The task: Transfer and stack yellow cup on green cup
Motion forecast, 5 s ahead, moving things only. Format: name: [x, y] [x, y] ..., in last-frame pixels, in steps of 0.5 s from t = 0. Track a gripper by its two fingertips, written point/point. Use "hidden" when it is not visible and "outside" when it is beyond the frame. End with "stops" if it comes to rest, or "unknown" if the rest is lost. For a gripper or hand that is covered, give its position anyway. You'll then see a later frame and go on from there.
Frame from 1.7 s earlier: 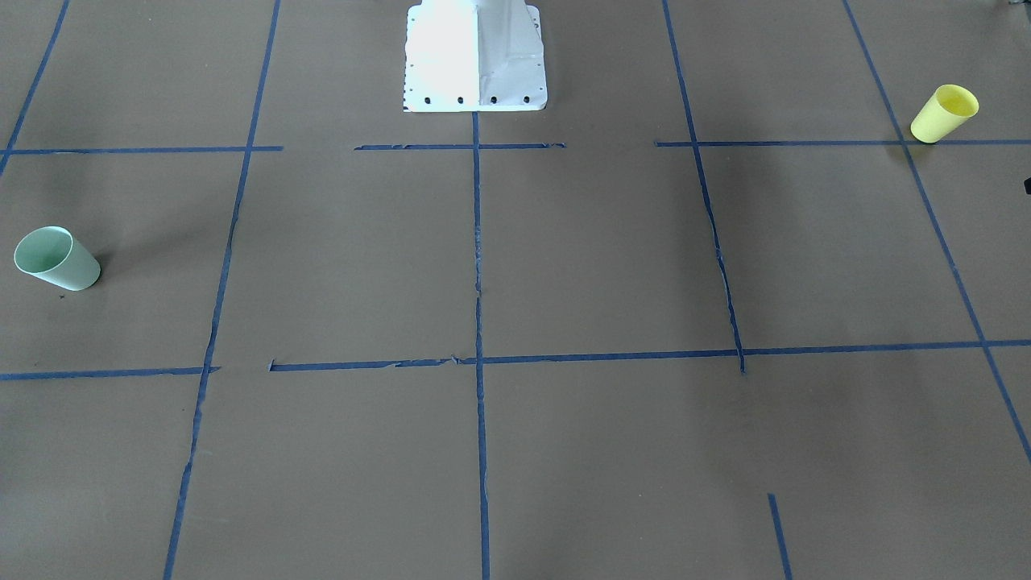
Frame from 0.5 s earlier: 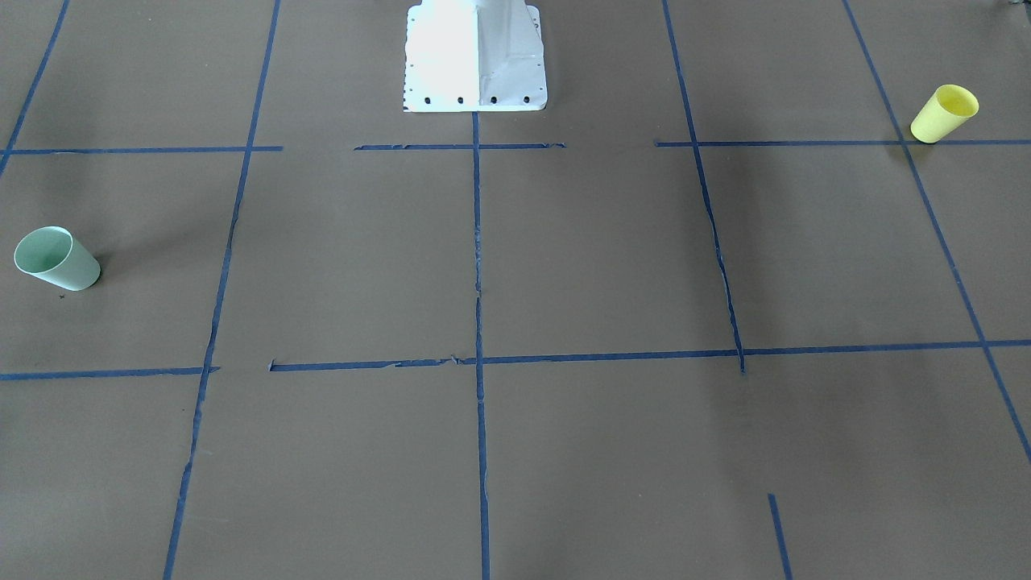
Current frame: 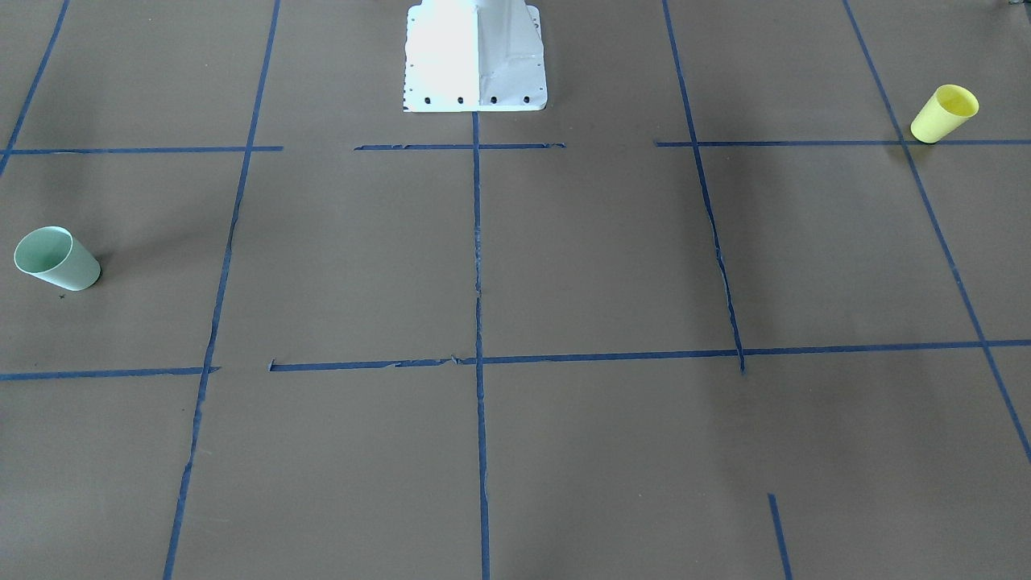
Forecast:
robot's left gripper: outside outside/[999, 188] [1003, 197]/[947, 200] [963, 190]/[911, 210] [904, 183]/[866, 220] [908, 167]/[894, 215] [931, 129]/[939, 178] [915, 111]/[937, 153] [914, 104]/[940, 143] [924, 99]/[951, 137] [931, 95]/[958, 132]

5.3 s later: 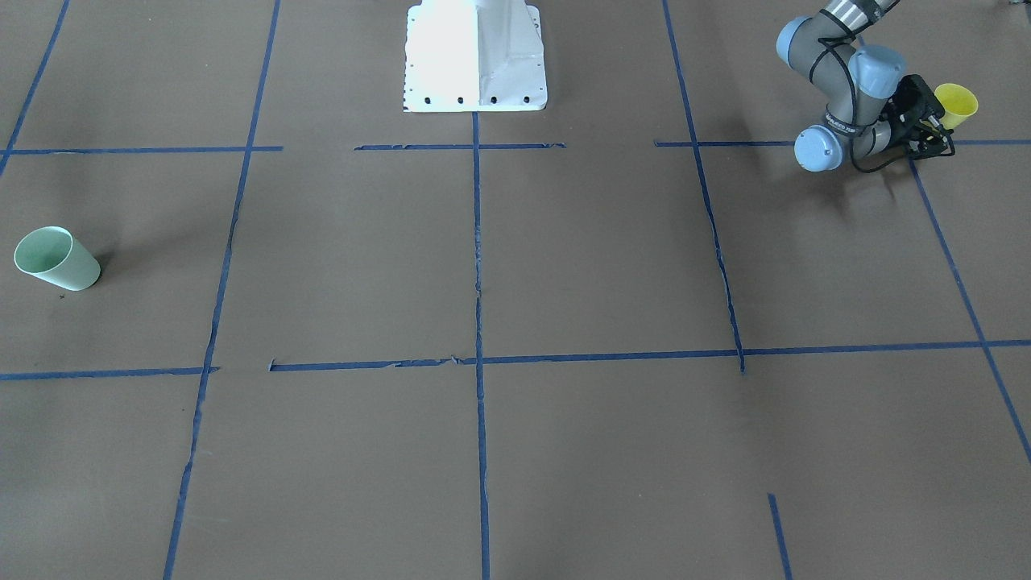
yellow cup: [944, 114] [949, 111] [954, 107] [974, 120] [1001, 141] [1008, 179] [973, 251] [938, 322] [857, 341] [752, 334] [652, 306]
robot's left gripper: [929, 92]/[956, 129] [937, 88]/[964, 125] [944, 92]/[969, 126] [968, 85]/[986, 113] [1010, 115]/[1018, 149] outside [1015, 262]/[997, 295] [962, 337]/[929, 364] [891, 380]/[844, 398] [761, 376]/[710, 377] [646, 333]/[602, 319]
robot's right gripper: outside outside outside outside outside outside outside [1, 191]/outside [27, 197]/outside [110, 212]/[45, 242] [182, 215]/[115, 246]

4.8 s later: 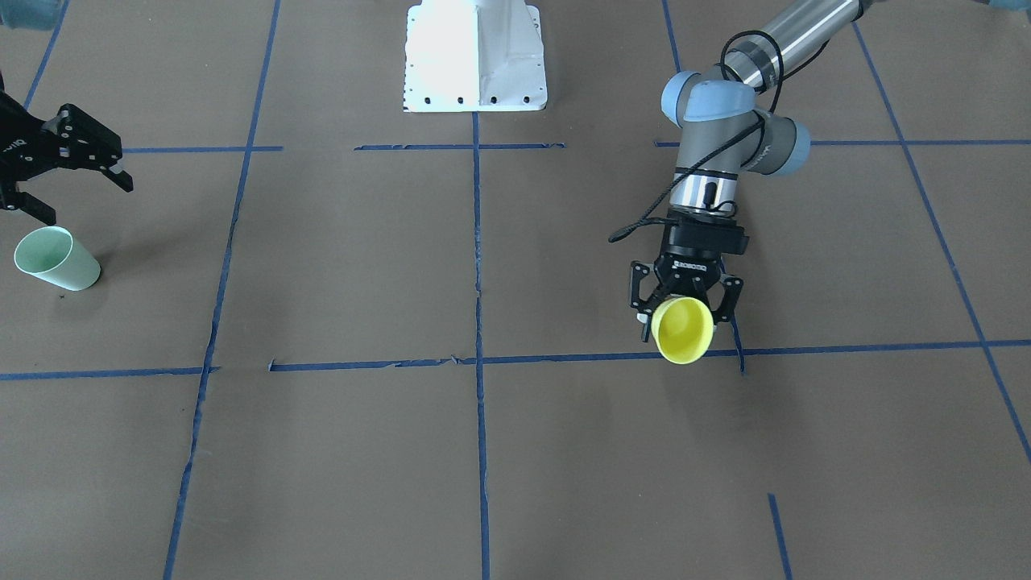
yellow cup: [683, 329] [589, 260] [539, 220] [510, 195] [493, 182] [481, 175] [473, 170] [470, 169] [468, 168] [465, 166] [456, 174]
robot's left gripper: [679, 348]/[633, 339] [593, 301]/[554, 281] [538, 250]/[501, 227] [515, 235]/[480, 213] [489, 222]/[455, 199] [482, 217]/[448, 193] [481, 215]/[447, 192] [477, 213]/[443, 189] [472, 211]/[438, 188] stops
robot's right gripper: [154, 214]/[87, 245] [251, 217]/[184, 244] [341, 201]/[276, 222] [411, 188]/[347, 204] [452, 187]/[389, 200] [466, 188]/[404, 198] [468, 187]/[407, 197] [466, 189]/[409, 197] [464, 185]/[419, 192] [457, 183]/[431, 188] [451, 186]/[443, 187]

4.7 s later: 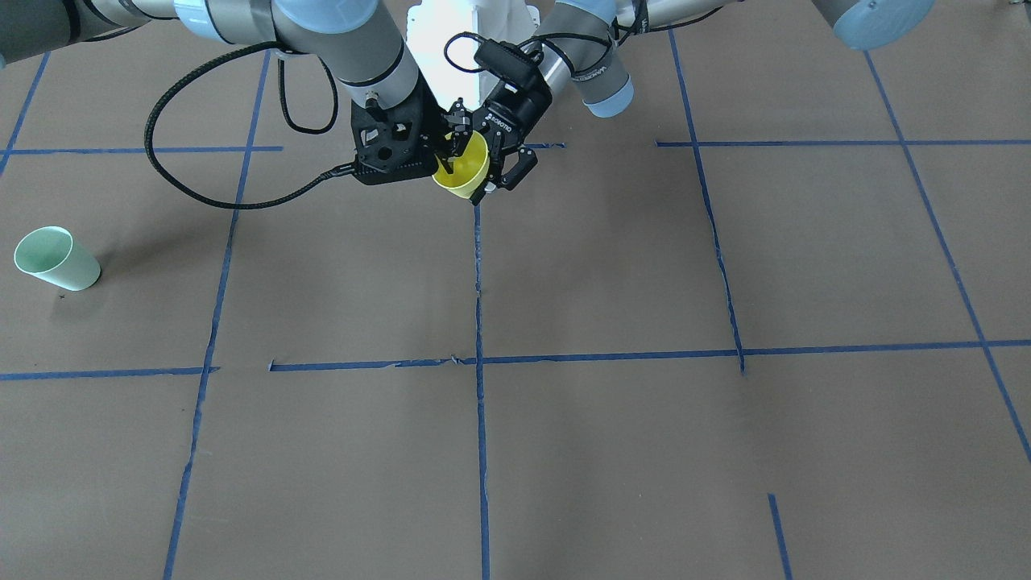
yellow cup: [464, 166] [452, 178] [439, 191] [427, 203] [277, 242] [156, 262] [94, 247] [32, 232] [29, 233] stops
robot's left gripper: [468, 210]/[435, 186] [475, 209]/[434, 181] [483, 210]/[435, 178] [484, 210]/[437, 178] [484, 215]/[436, 184] [498, 240]/[445, 214] [517, 265]/[463, 241] [544, 284]/[489, 264] stops
robot's right gripper: [455, 184]/[434, 187] [450, 186]/[443, 187] [446, 187]/[444, 187] [404, 223]/[402, 223] [253, 274]/[251, 273] [125, 282]/[122, 281] [44, 262]/[42, 262] [23, 249]/[21, 249] [14, 252]/[12, 252] [13, 251]/[12, 250] [22, 252]/[2, 248]

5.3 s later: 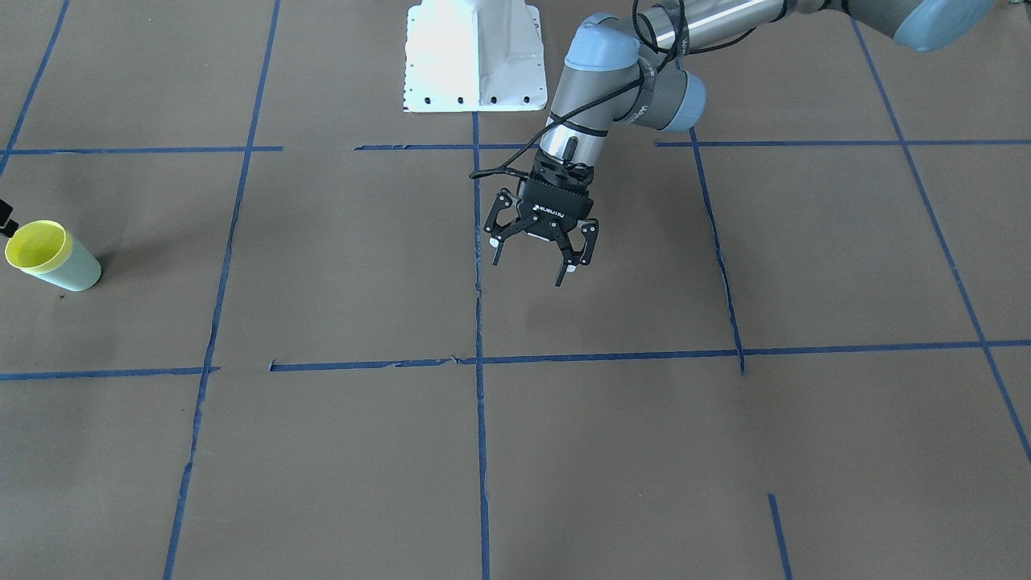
robot's left gripper: [555, 289]/[498, 270] [624, 310]/[565, 299] [770, 333]/[705, 322] [987, 316]/[914, 294] outside outside outside outside outside stops
robot's right gripper: [31, 253]/outside [8, 260]/outside outside outside outside outside outside outside outside outside outside

